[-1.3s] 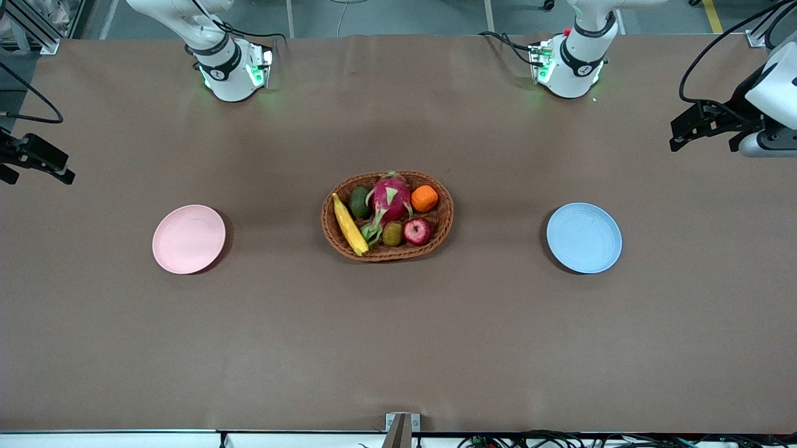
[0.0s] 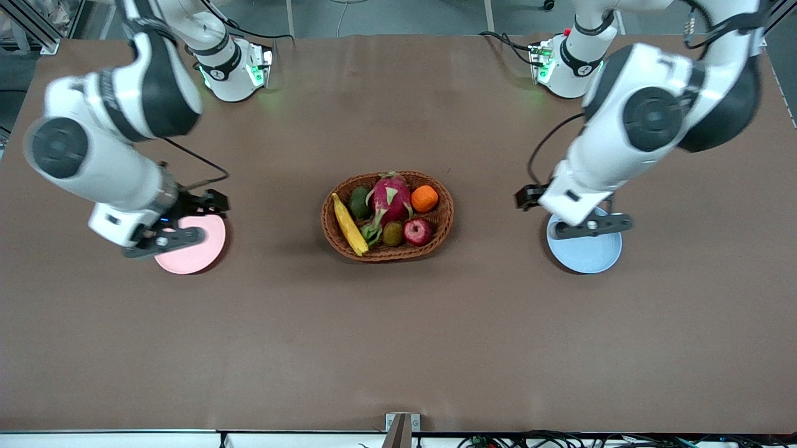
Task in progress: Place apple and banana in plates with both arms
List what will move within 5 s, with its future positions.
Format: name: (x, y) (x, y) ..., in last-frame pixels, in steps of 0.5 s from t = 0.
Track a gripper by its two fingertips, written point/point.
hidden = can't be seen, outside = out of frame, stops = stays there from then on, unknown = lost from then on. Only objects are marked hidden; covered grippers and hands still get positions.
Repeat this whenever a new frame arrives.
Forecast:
red apple: (418, 231) (418, 231) (418, 231) (418, 231) hidden hidden hidden hidden (544, 235) (562, 235) (580, 234)
robot's left gripper: (528, 206)/(571, 201) (455, 219)/(492, 207) (421, 232)/(452, 216) (414, 241)/(442, 223) (403, 241)/(429, 222) (404, 240)/(429, 221) (404, 239)/(426, 223) (445, 238)/(469, 218) (552, 242)/(579, 228) (574, 244)/(600, 235) (582, 240)/(607, 233)
robot's right gripper: (179, 225)/(221, 214) (273, 236)/(308, 220) (322, 240)/(347, 225) (340, 240)/(364, 225) (349, 240)/(370, 226) (352, 245)/(373, 232) (350, 248)/(371, 234) (349, 252)/(370, 238) (347, 253)/(367, 239) stops

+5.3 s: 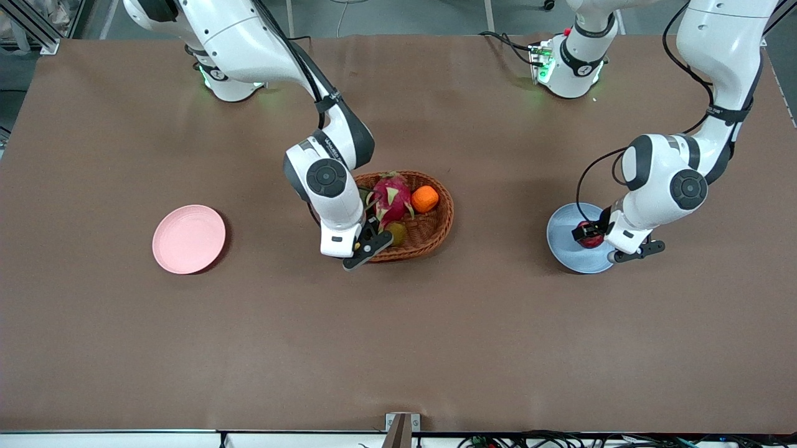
yellow banana: hidden hidden hidden (233, 231) (185, 228) (186, 239) stops
red apple: (590, 234) (589, 236) (585, 241) (581, 247) stops
robot's left gripper: (576, 238)/(601, 231) (575, 238)/(604, 230) (579, 243)/(609, 235) (595, 241)/(628, 232) (620, 246)/(658, 237) (655, 236)/(698, 227) (666, 196)/(717, 192) (658, 159)/(710, 157) (655, 151)/(707, 150) (672, 150)/(725, 151) (657, 147)/(711, 149)
robot's right gripper: (352, 254)/(366, 243) (354, 255)/(366, 247) (342, 255)/(355, 247) (210, 266)/(226, 262) (171, 262)/(186, 260) (177, 270)/(190, 267) (155, 264)/(189, 255) (88, 246)/(134, 241) (35, 224)/(87, 225) (0, 212)/(55, 214) outside/(53, 207)

